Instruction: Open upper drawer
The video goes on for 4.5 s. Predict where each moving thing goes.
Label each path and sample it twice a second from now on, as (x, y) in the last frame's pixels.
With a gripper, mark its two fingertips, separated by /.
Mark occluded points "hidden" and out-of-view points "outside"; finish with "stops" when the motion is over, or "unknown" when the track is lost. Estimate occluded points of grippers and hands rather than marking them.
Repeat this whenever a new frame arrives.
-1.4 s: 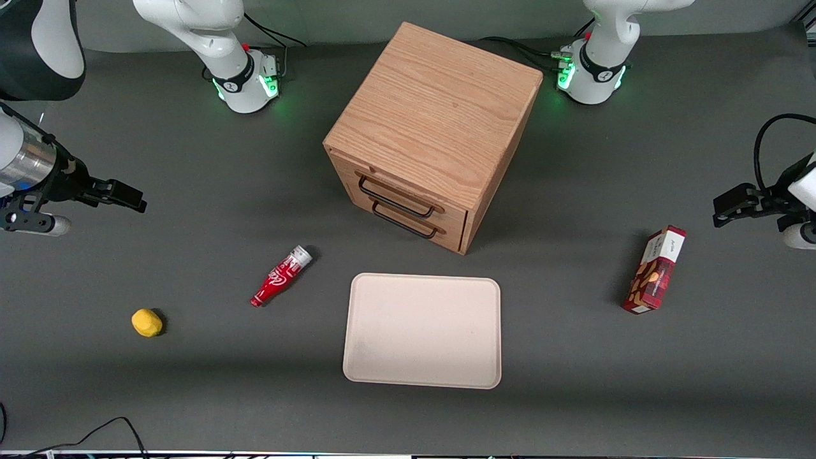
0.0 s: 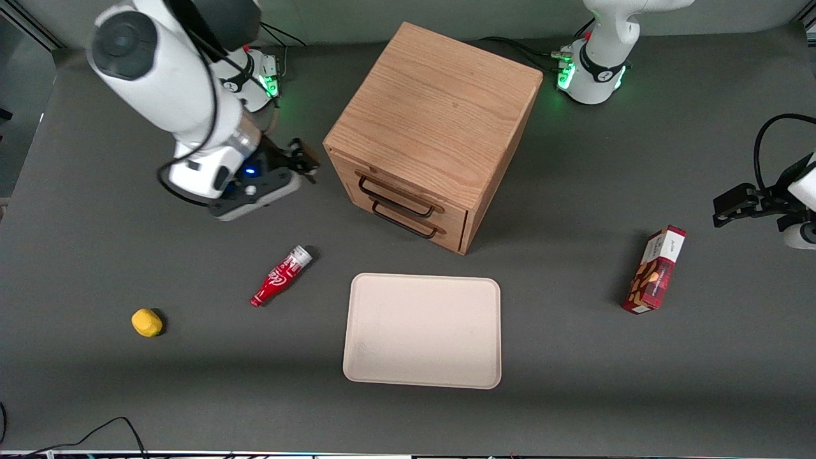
wooden upper drawer with black handle: (426, 148) (426, 148) (426, 148) (426, 148) (423, 153) (409, 176) (389, 210) (378, 234) (375, 238) (372, 242)
gripper: (265, 201)/(309, 181) (342, 215)/(377, 187) (365, 220)/(391, 185) (371, 229)/(395, 195) (371, 243)/(392, 209) (346, 269)/(367, 234) (309, 302)/(335, 267) (282, 326)/(313, 292) (278, 329)/(309, 296) (172, 323)/(215, 292)

